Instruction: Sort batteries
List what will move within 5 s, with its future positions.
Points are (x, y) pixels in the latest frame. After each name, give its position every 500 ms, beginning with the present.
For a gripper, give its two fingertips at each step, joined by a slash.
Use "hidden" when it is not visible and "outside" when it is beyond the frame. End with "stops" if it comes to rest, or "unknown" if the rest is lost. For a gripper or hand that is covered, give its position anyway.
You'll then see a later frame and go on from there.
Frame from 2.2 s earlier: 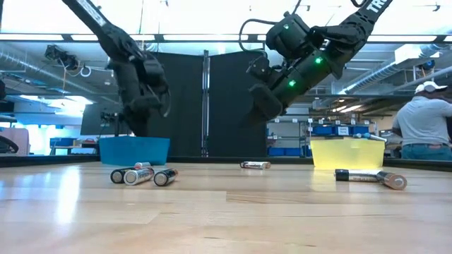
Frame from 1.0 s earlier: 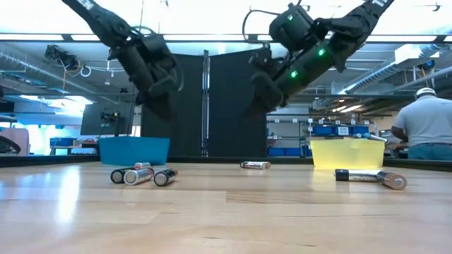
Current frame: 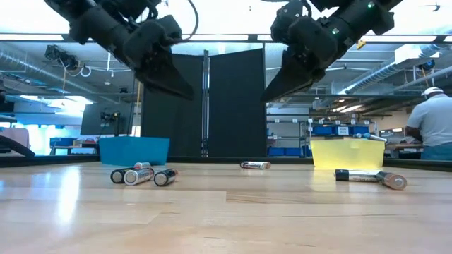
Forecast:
small red and silver battery: (143, 167) (143, 167) (143, 167) (143, 167) (143, 167) (144, 166) (147, 166) (138, 88) hidden hidden hidden
robot's left gripper: (193, 98)/(193, 93) (178, 80)/(175, 71) (169, 93)/(157, 72) (145, 130)/(152, 119) (141, 162)/(158, 158) (136, 170)/(151, 167) (141, 173)/(144, 174) (159, 105)/(161, 103) outside outside outside
robot's right gripper: (262, 100)/(262, 101) (269, 102)/(269, 104) (281, 108)/(280, 109) (283, 110)/(282, 111) (284, 111)/(283, 112) (288, 109)/(286, 110) (286, 108)/(285, 110) (284, 109)/(284, 109) (281, 107)/(281, 108) stops

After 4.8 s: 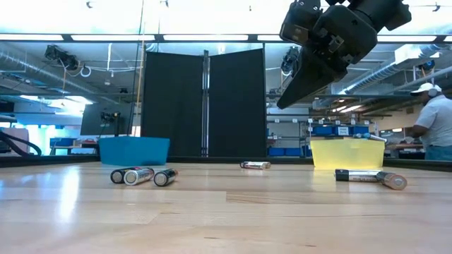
copper-top black battery: (267, 165) (267, 165) (267, 165) (267, 165) (267, 165) (267, 165) (267, 165) (268, 164) (270, 161) (250, 107) (230, 52)
robot's left gripper: outside outside outside (33, 88)/(33, 88) (173, 77)/(173, 77) (195, 82)/(195, 82) (196, 79)/(196, 78) (194, 82)/(194, 82) (194, 79)/(194, 78) (193, 62)/(194, 59) (217, 47)/(216, 39)
robot's right gripper: (280, 106)/(280, 106) (281, 106)/(280, 107) (282, 111)/(282, 112) (279, 127)/(280, 127) (271, 135)/(273, 137) (265, 151)/(271, 153) (261, 153)/(268, 155) (258, 168)/(265, 169) (266, 162)/(268, 162) (229, 68)/(230, 70) (227, 47)/(228, 50)

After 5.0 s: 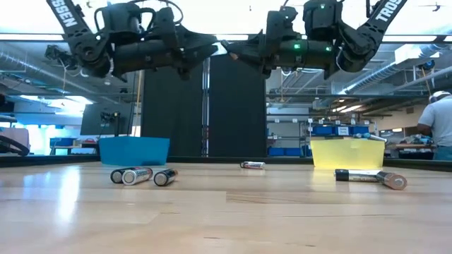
copper-top black battery: (230, 52) (230, 52) (230, 52) (227, 40) (214, 40) (166, 93) (142, 131) hidden hidden hidden hidden
robot's left gripper: (217, 47)/(216, 39) (231, 45)/(230, 36) (236, 39)/(235, 37) (232, 32)/(231, 29) (226, 27)/(225, 25) (168, 92)/(169, 91) (148, 142)/(148, 142) (140, 158)/(141, 158) (138, 158)/(139, 158) (165, 117)/(166, 117) (192, 85)/(192, 84)
robot's right gripper: (227, 47)/(228, 50) (227, 47)/(228, 49) (227, 47)/(227, 49) (226, 50)/(228, 58) (231, 89)/(234, 94) (242, 117)/(242, 117) (242, 118)/(242, 118) (243, 118)/(243, 118) (243, 119)/(243, 119) (245, 121)/(245, 121) (248, 123)/(248, 124)

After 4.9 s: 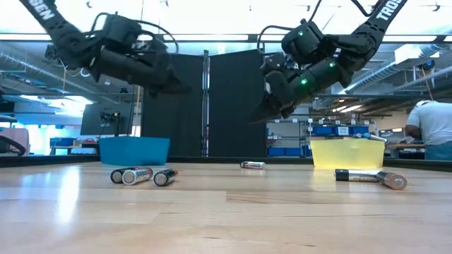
robot's left gripper: (193, 89)/(193, 89) (189, 87)/(189, 86) (188, 91)/(188, 91) (187, 96)/(187, 95) (186, 97)/(186, 97) (186, 98)/(186, 98) (185, 102)/(185, 102) (177, 113)/(177, 113) (145, 114)/(144, 113) (127, 135)/(108, 129) (135, 161)/(112, 159)
robot's right gripper: (244, 121)/(244, 121) (263, 116)/(264, 118) (261, 102)/(267, 109) (254, 101)/(265, 108) (251, 126)/(266, 131) (237, 146)/(250, 145) (229, 141)/(240, 140) (227, 139)/(230, 137) (232, 146)/(232, 145) (242, 143)/(242, 143) (248, 142)/(248, 142)

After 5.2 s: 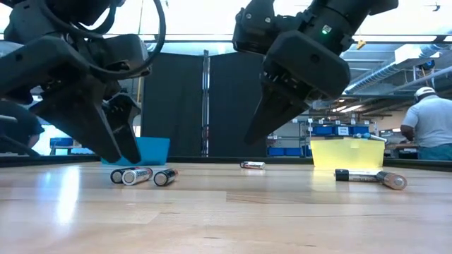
red and black battery: (124, 175) (124, 175) (122, 175) (128, 167) (163, 131) (192, 102) (198, 99) (205, 96) (194, 102) (112, 140) (86, 157)
robot's left gripper: (137, 161)/(114, 159) (141, 174)/(116, 181) (133, 178)/(112, 184) (125, 171)/(106, 177) (159, 120)/(150, 127) (204, 95)/(201, 101) (211, 95)/(209, 102) (213, 93)/(211, 99) (215, 91)/(212, 96) (213, 93)/(211, 100) (208, 85)/(209, 93)
robot's right gripper: (248, 142)/(248, 142) (248, 143)/(248, 142) (247, 142)/(247, 142) (248, 144)/(248, 144) (207, 138)/(207, 138) (212, 94)/(212, 97) (211, 88)/(213, 99) (211, 90)/(213, 104) (210, 89)/(213, 105) (204, 91)/(205, 95) (210, 84)/(210, 86)

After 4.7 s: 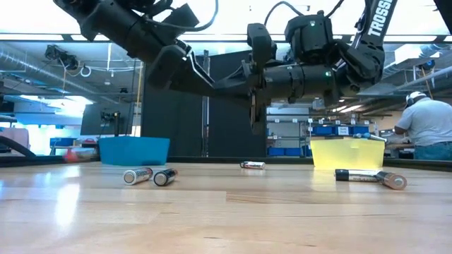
red and black battery: (80, 155) (90, 158) (100, 161) (113, 162) (114, 162) (114, 162) (114, 162) (116, 163) (122, 163) (137, 165) (163, 167)
robot's left gripper: (215, 85)/(216, 93) (195, 96)/(195, 102) (139, 124)/(139, 124) (118, 129)/(119, 129) (108, 133)/(113, 135) (103, 156)/(103, 156) (108, 157)/(109, 157) (111, 161)/(111, 161) (118, 166)/(118, 166) (133, 160)/(134, 160) (136, 153)/(136, 153)
robot's right gripper: (205, 89)/(205, 90) (216, 91)/(216, 92) (226, 100)/(226, 101) (229, 105)/(229, 106) (229, 103)/(229, 104) (228, 102)/(228, 103) (228, 101)/(228, 102) (227, 99)/(227, 100) (227, 99)/(227, 100) (227, 98)/(227, 101) (200, 93)/(200, 96)

